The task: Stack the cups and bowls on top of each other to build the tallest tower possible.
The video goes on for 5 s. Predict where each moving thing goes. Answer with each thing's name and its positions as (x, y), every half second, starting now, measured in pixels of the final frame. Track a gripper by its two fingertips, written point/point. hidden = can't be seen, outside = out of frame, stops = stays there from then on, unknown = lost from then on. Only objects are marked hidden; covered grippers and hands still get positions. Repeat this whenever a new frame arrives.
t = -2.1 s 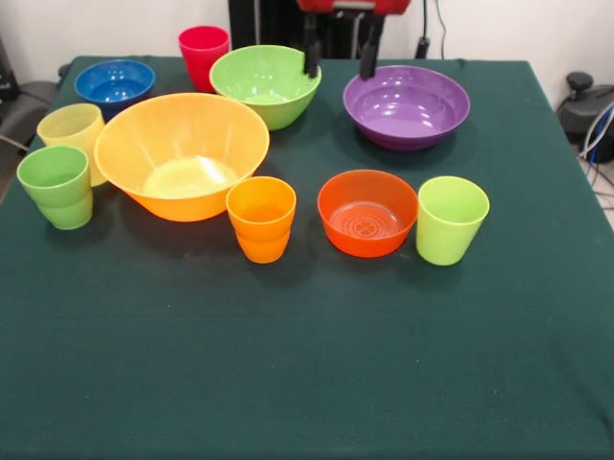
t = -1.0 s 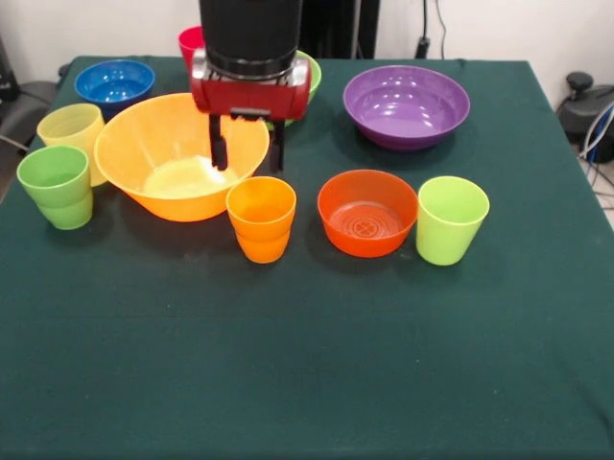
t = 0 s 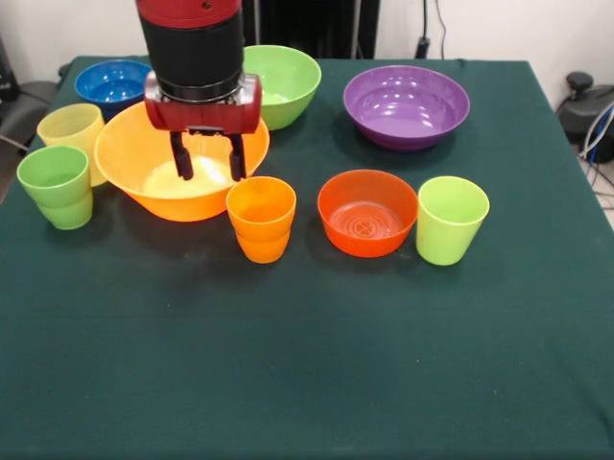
gripper: (235, 178)/(197, 177) (233, 160)/(197, 160) (260, 129)/(226, 130) (269, 124)/(236, 126) (274, 134)/(241, 137) (281, 139)/(247, 142) (282, 144)/(249, 147) (292, 150)/(259, 154) (292, 150)/(260, 154) (291, 151)/(261, 154) (273, 151)/(273, 151)

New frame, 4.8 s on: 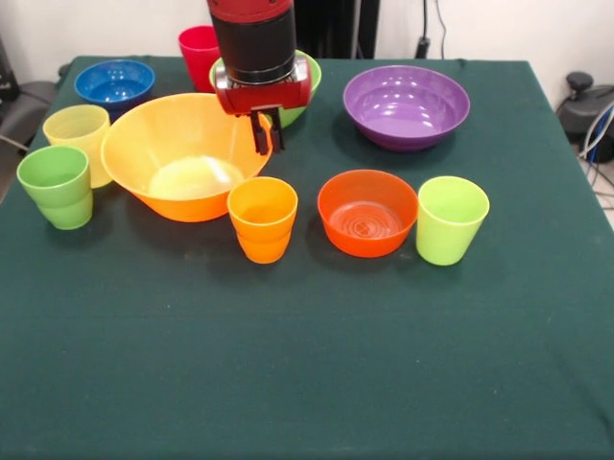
large orange bowl: (187, 156) (185, 156) (183, 154) (186, 150) (199, 140) (223, 117) (249, 95) (288, 85) (338, 89) (411, 110) (448, 180)
gripper: (275, 151)/(275, 152) (273, 150)/(273, 151) (272, 145)/(271, 145) (261, 122)/(261, 122) (255, 94)/(255, 94) (270, 58)/(270, 58) (304, 29)/(304, 29) (336, 15)/(336, 15) (406, 12)/(406, 12) (488, 30)/(488, 30) (526, 102)/(526, 102)

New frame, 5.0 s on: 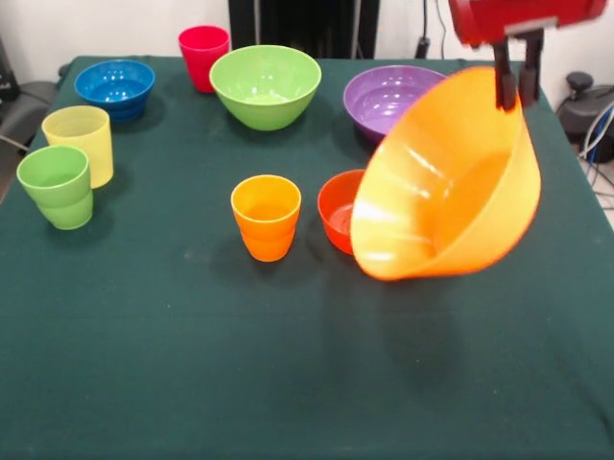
large orange bowl: (448, 180) (485, 236) (519, 248) (534, 309) (549, 330) (558, 329) (561, 333) (555, 339) (542, 340) (535, 344) (534, 363)
gripper: (527, 107)/(527, 107) (566, 167)/(566, 167) (610, 176)/(610, 176) outside outside outside outside outside (570, 268)/(570, 268) (547, 273)/(547, 273) (552, 295)/(552, 295)

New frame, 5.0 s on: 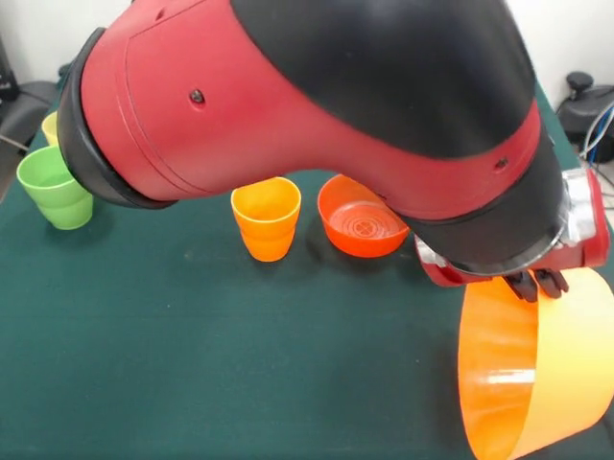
large orange bowl: (534, 363) (530, 384) (485, 420) (449, 405) (476, 369) (512, 316) (506, 269) (479, 286) (501, 292) (516, 294) (529, 300)
gripper: (552, 295)/(552, 295) (564, 324)/(564, 324) (515, 336)/(515, 336) (489, 321)/(489, 321) (525, 281)/(525, 281) (581, 211)/(581, 211) (542, 167)/(542, 167) (510, 204)/(510, 204) (536, 205)/(536, 205) (555, 197)/(555, 197) (576, 215)/(576, 215)

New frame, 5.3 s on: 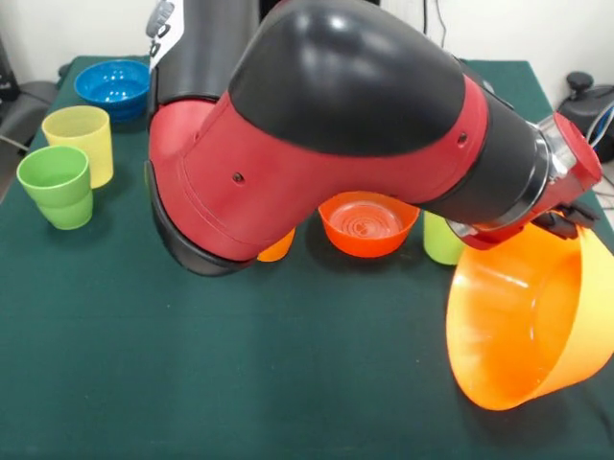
large orange bowl: (534, 308) (537, 324) (533, 333) (527, 321) (521, 317) (515, 314) (507, 311) (495, 311) (480, 315) (460, 317) (439, 324)
gripper: (587, 223)/(587, 223) (601, 253)/(601, 253) (590, 262)/(590, 262) (567, 250)/(567, 250) (542, 243)/(542, 243) (524, 254)/(524, 254) (498, 255)/(498, 255) (464, 261)/(464, 261) (442, 277)/(442, 277) (411, 291)/(411, 291) (382, 301)/(382, 301)

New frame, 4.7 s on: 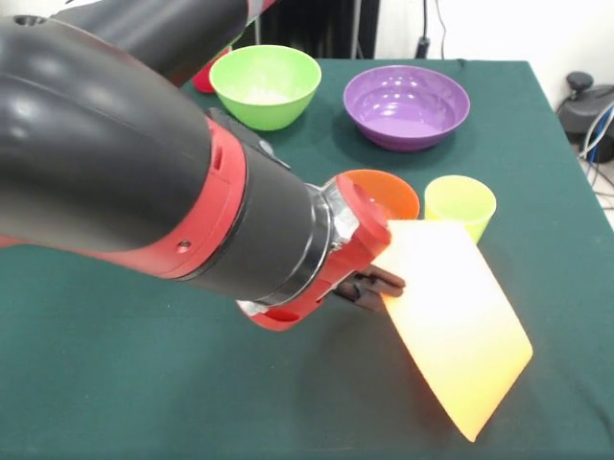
large orange bowl: (451, 317) (432, 328) (406, 354) (380, 401) (395, 392) (405, 387) (410, 384) stops
gripper: (395, 295)/(395, 295) (371, 318)/(371, 318) (326, 388)/(326, 388) (307, 420)/(307, 420) (305, 420)/(305, 420) (312, 415)/(312, 415) (317, 402)/(317, 402) (313, 376)/(313, 376) (326, 336)/(326, 336) (421, 307)/(421, 307) (514, 305)/(514, 305)

